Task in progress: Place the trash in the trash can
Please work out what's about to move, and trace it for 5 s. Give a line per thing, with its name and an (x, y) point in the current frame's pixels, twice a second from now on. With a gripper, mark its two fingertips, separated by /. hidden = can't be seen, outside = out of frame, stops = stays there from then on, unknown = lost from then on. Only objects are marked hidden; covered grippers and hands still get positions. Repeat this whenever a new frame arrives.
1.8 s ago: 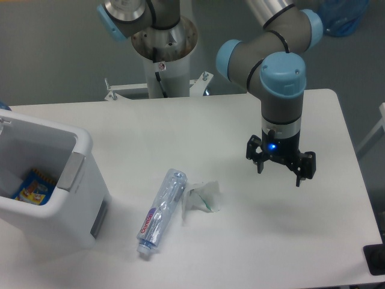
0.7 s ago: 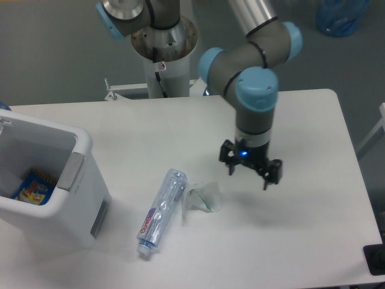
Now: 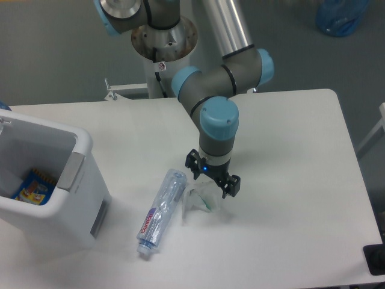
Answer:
crumpled white plastic wrapper: (201, 199) (211, 208) (222, 217) (203, 214) (135, 193) (45, 163) hidden hidden hidden hidden hidden
gripper: (225, 196)/(198, 179) (212, 196)/(212, 196) (215, 198)/(215, 198) (200, 203)/(200, 203) (134, 166)/(134, 166) (37, 141)/(37, 141) (41, 144)/(11, 118) (79, 159)/(44, 135) (188, 220)/(147, 205) (193, 245)/(157, 235) (161, 259)/(126, 247)

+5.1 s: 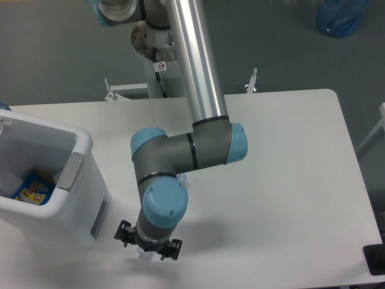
clear plastic bottle: (162, 211) (162, 211) (162, 211) (162, 208) (171, 200) (152, 166) (55, 157) (45, 167) (50, 169) (50, 187) (47, 199)
gripper: (162, 258)/(128, 246) (163, 258)/(132, 247) (149, 254)/(145, 252) (145, 253)/(145, 253) (156, 249)/(156, 249) (132, 201)/(132, 201) (29, 178)/(29, 178) outside outside (63, 205)/(13, 169) (225, 215)/(180, 202)

